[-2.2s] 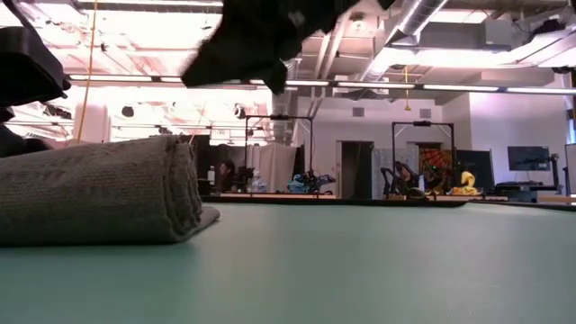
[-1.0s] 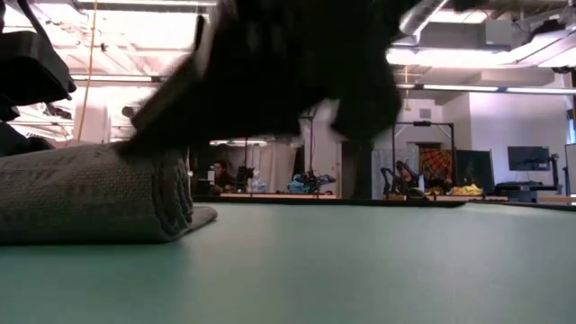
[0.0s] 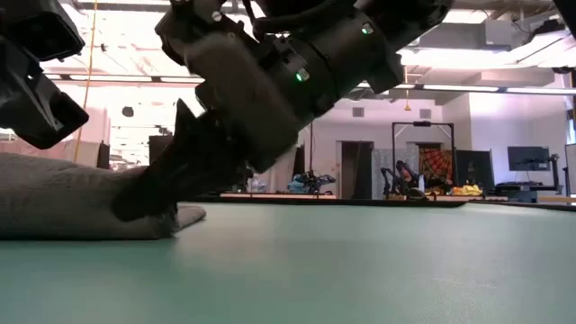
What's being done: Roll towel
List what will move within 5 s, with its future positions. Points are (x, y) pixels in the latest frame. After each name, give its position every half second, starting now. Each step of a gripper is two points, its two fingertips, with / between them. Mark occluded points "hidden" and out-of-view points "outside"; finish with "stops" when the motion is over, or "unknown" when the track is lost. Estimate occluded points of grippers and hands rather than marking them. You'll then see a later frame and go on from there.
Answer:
left gripper: outside outside outside (11, 205)/(36, 196) (14, 205)/(37, 197) (17, 205)/(38, 198) (18, 205)/(38, 198) (18, 205)/(38, 198) (13, 212)/(34, 203) (10, 205)/(32, 197) (7, 191)/(31, 185)
right gripper: (115, 212)/(133, 194) (122, 204)/(142, 193) (129, 196)/(151, 192) (136, 183)/(156, 182) (140, 148)/(146, 140) (145, 112)/(136, 98) (140, 137)/(135, 116) (130, 202)/(141, 174) (146, 225)/(151, 199) (139, 217)/(147, 195) (152, 197)/(169, 185)

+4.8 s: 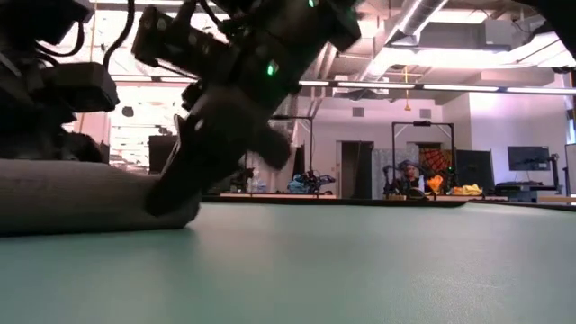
gray rolled towel: (86, 198) (103, 185) (103, 188) (104, 191) (104, 194) (106, 198) (102, 197) (96, 195) (89, 193) (80, 191) (76, 190)
left gripper: (9, 198)/(32, 191) (4, 180)/(29, 176) outside outside outside outside outside outside outside outside outside
right gripper: (149, 211)/(159, 193) (157, 176)/(184, 173) (166, 182)/(188, 179) (175, 189)/(193, 186) (184, 195)/(198, 193) (187, 193)/(201, 191) (204, 187)/(215, 187) (121, 120)/(131, 117) (90, 96)/(103, 95) (143, 129)/(159, 134) (169, 141)/(187, 150)

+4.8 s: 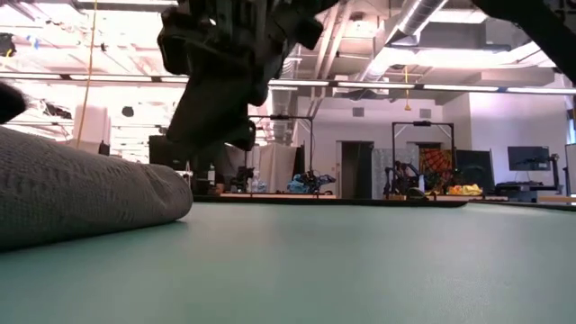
gray rolled towel: (76, 190) (76, 190) (74, 200) (63, 193) (54, 189) (58, 201) (70, 211) (94, 226) (114, 223) (133, 216) (142, 211)
left gripper: outside (43, 91)/(135, 131) (121, 189)/(141, 184) (76, 184)/(95, 180) (42, 181)/(61, 178) (47, 188)/(70, 184) (38, 193)/(60, 188) (25, 197)/(48, 193) (17, 201)/(39, 193) (9, 205)/(32, 193) (4, 207)/(27, 192)
right gripper: (169, 141)/(187, 150) outside outside outside outside outside outside (4, 229)/(23, 207) (45, 187)/(62, 176) (95, 134)/(111, 136) (146, 101)/(162, 111)

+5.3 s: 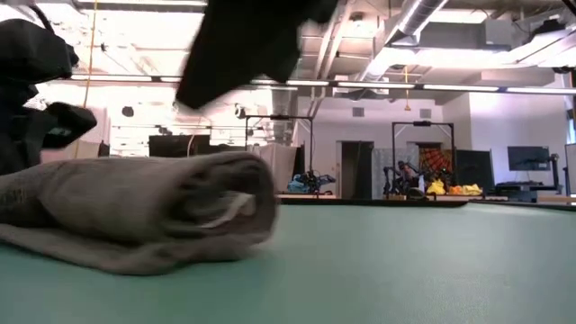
gray rolled towel: (139, 210) (108, 210) (52, 212) (56, 201) stops
left gripper: (4, 207)/(27, 191) (64, 133)/(53, 122) (54, 153)/(72, 151) outside outside outside (73, 41)/(84, 33) (182, 44)/(180, 40) (157, 77)/(155, 74) (147, 87)/(145, 84) (146, 87)/(144, 84)
right gripper: (178, 99)/(193, 108) (189, 75)/(200, 85) outside outside outside (280, 32)/(277, 21) (288, 30)/(286, 21) (341, 58)/(342, 53) (402, 96)/(402, 90) (422, 127)/(423, 122) (428, 143)/(429, 139)

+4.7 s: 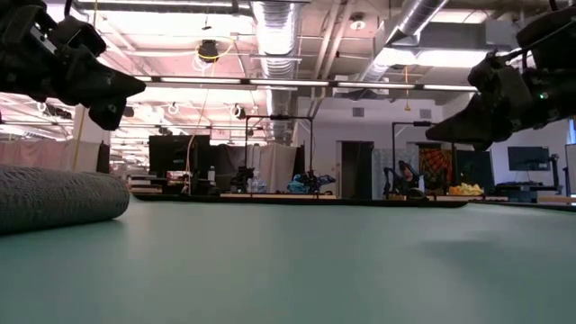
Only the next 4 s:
right gripper: (426, 137)/(427, 132) (430, 148)/(431, 143) stops

